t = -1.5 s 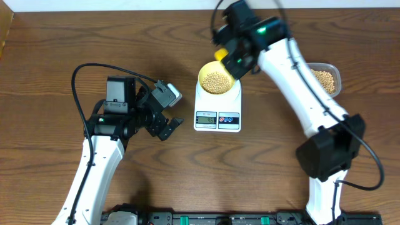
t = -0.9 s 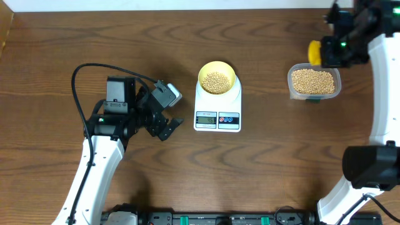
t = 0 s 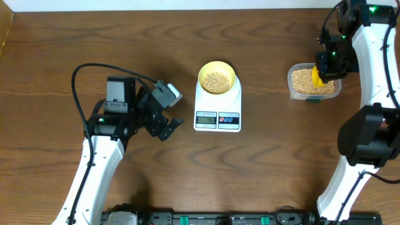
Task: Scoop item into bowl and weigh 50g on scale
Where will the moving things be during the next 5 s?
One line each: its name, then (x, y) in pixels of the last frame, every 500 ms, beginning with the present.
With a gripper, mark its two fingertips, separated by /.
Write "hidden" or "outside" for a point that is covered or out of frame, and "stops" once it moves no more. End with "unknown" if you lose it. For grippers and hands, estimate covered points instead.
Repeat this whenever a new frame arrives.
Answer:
yellow measuring scoop: (319, 75) (317, 77) (316, 79) (314, 81) (306, 68) (299, 54) (261, 52) (233, 59) (224, 65) (220, 67) (219, 67)
robot's right gripper: (323, 80)/(323, 80) (320, 86)/(320, 86) (309, 85)/(309, 85) (318, 87)/(318, 87) (330, 76)/(330, 76) (309, 61)/(309, 61) (261, 60)/(261, 60) (239, 67)/(239, 67) (230, 73)/(230, 73) stops

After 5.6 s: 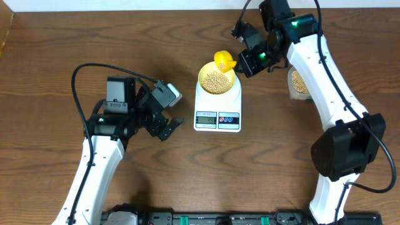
yellow measuring scoop: (229, 63) (226, 63) (226, 63) (222, 67) (222, 69) (222, 69) (222, 68) (226, 65) (231, 60) (227, 62) (226, 65)
robot's right gripper: (236, 69)/(236, 69) (235, 69)/(235, 69) (235, 70)/(235, 70) (233, 74)/(233, 74) (232, 76)/(232, 76) (231, 76)/(231, 76) (231, 76)/(231, 76) (236, 71)/(236, 71) (241, 67)/(241, 67) (239, 68)/(239, 68) (234, 74)/(234, 74)

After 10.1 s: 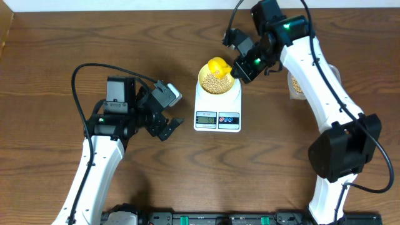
yellow measuring scoop: (223, 68) (231, 56) (249, 41) (284, 44) (319, 58) (326, 62) hidden hidden (312, 66) (320, 73) (316, 83)
robot's right gripper: (233, 74)/(233, 74) (243, 63)/(243, 63) (259, 50)/(259, 50) (299, 48)/(299, 48) (329, 70)/(329, 70) (326, 72)/(326, 72) (316, 74)/(316, 74) (309, 75)/(309, 75) (317, 72)/(317, 72) (319, 79)/(319, 79) (311, 84)/(319, 93)

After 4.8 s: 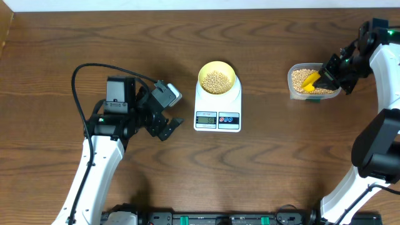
yellow measuring scoop: (314, 81) (318, 86) (320, 87) (321, 88) (319, 89) stops
robot's right gripper: (315, 85)/(315, 85) (311, 86)/(325, 102) (309, 88)/(331, 111) (303, 86)/(326, 107) (303, 90)/(333, 105) (316, 93)/(347, 106) (302, 74)/(331, 89) (316, 42)/(350, 58) (321, 44)/(356, 60) (333, 39)/(374, 51) (331, 83)/(369, 92)

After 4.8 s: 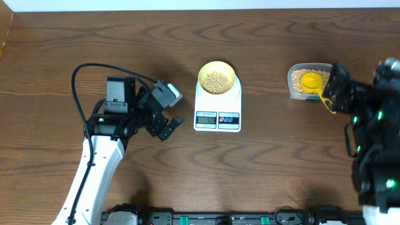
robot's left gripper: (162, 96)/(181, 120) (162, 96)/(181, 120) (162, 96)/(181, 120) (162, 96)/(181, 120) (162, 96)/(181, 120) (162, 96)/(181, 120) (161, 98)/(180, 121) (157, 94)/(178, 118) (133, 98)/(165, 109) (129, 116)/(162, 124) (131, 123)/(163, 131)
robot's right gripper: (335, 65)/(375, 76) (322, 103)/(358, 109) (315, 115)/(348, 121) (310, 122)/(342, 128) stops

